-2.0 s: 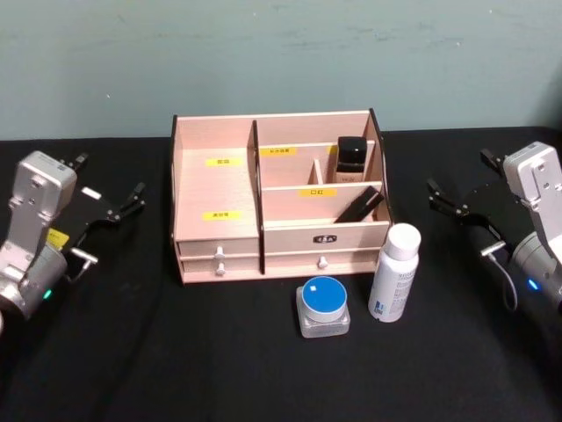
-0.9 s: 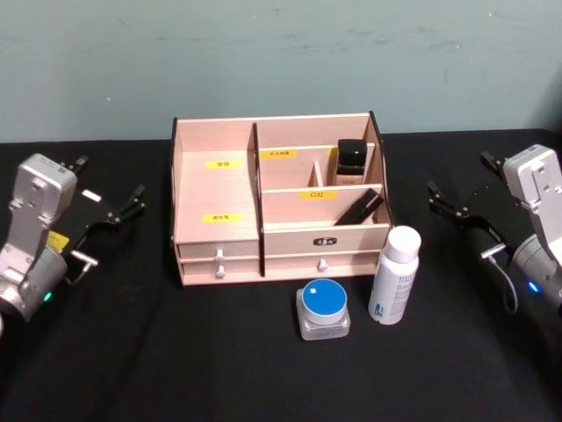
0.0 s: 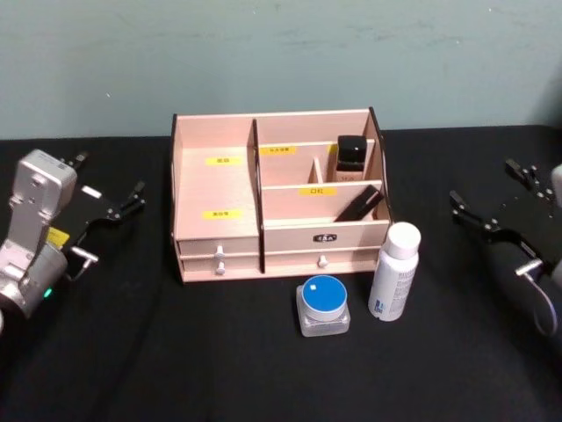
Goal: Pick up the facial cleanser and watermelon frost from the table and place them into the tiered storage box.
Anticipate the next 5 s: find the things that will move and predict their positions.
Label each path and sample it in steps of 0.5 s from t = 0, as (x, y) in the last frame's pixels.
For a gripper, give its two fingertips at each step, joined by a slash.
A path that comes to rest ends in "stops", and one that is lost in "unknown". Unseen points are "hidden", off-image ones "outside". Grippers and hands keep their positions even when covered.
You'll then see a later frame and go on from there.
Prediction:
robot's right gripper: (454, 202)/(507, 172) (461, 210)/(518, 176) (448, 247)/(499, 210) (427, 275)/(473, 238) (412, 297)/(457, 261) (400, 311)/(442, 277) (388, 308)/(428, 274) (373, 295)/(412, 263) (362, 288)/(401, 257) (361, 286)/(397, 257) (367, 280)/(391, 261)

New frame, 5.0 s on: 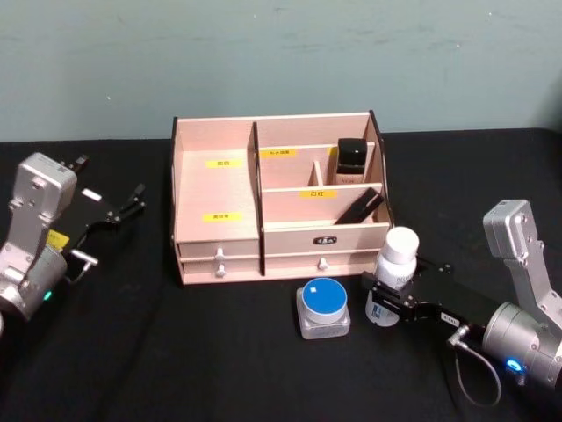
white facial cleanser bottle: (392, 277) (396, 268) (391, 232) (350, 176) (321, 145) (313, 128) (305, 127) (297, 134) (301, 150) (300, 158) (296, 160)
robot's right gripper: (367, 280)/(391, 261) (370, 275)/(394, 256) (363, 242)/(388, 220) (320, 184)/(346, 161) (293, 154)/(319, 133) (289, 134)/(315, 116) (280, 132)/(305, 114) (273, 139)/(298, 122) (278, 156)/(302, 139) (277, 163)/(301, 146) (275, 156)/(314, 128)

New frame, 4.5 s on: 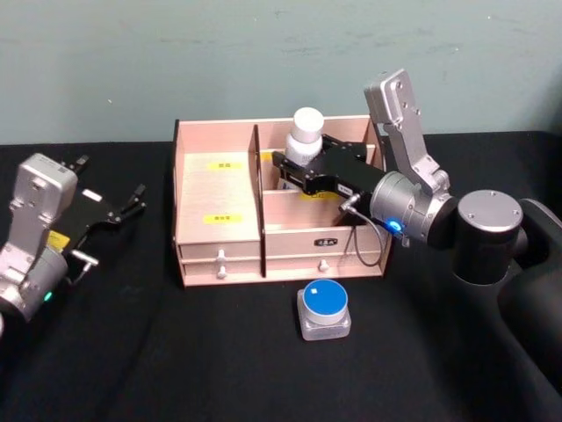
robot's right gripper: (277, 163)/(301, 146) (275, 156)/(314, 128) (279, 137)/(321, 106) (295, 161)/(337, 121) (329, 236)/(368, 193) (336, 314)/(373, 271) (326, 340)/(360, 298) (321, 339)/(356, 297) (318, 332)/(354, 290) (310, 322)/(346, 282) (301, 321)/(336, 281)

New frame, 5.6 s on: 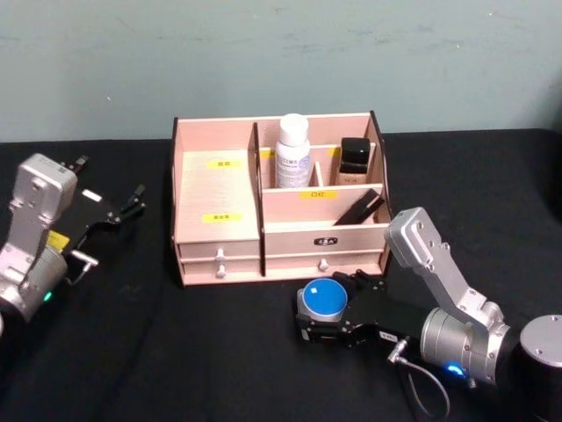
clear cream jar with blue lid: (323, 308) (323, 307) (321, 307) (316, 302) (294, 262) (255, 225) (226, 204) (221, 193) stops
robot's right gripper: (301, 322)/(336, 281) (302, 321)/(335, 283) (305, 316)/(331, 286) (302, 314)/(328, 284) (282, 277)/(308, 244) (233, 228)/(259, 195) (207, 213)/(235, 183) (203, 198)/(230, 170) (204, 194)/(231, 167) (202, 196)/(235, 164) (201, 194)/(239, 156)

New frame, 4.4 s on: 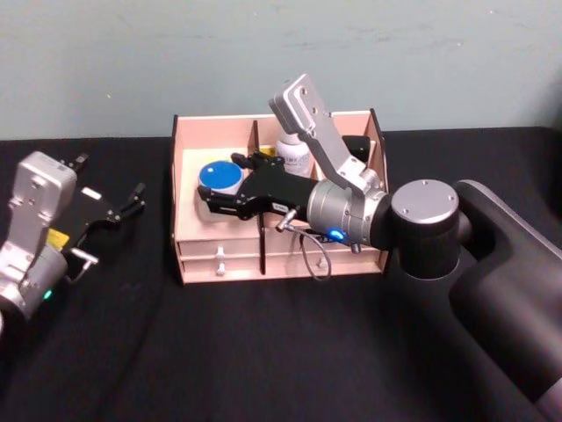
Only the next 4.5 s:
robot's right gripper: (204, 195)/(233, 165) (200, 198)/(238, 161) (223, 181)/(261, 141) (296, 184)/(338, 142) (371, 169)/(419, 137) (426, 152)/(480, 132) (421, 153)/(474, 137) stops

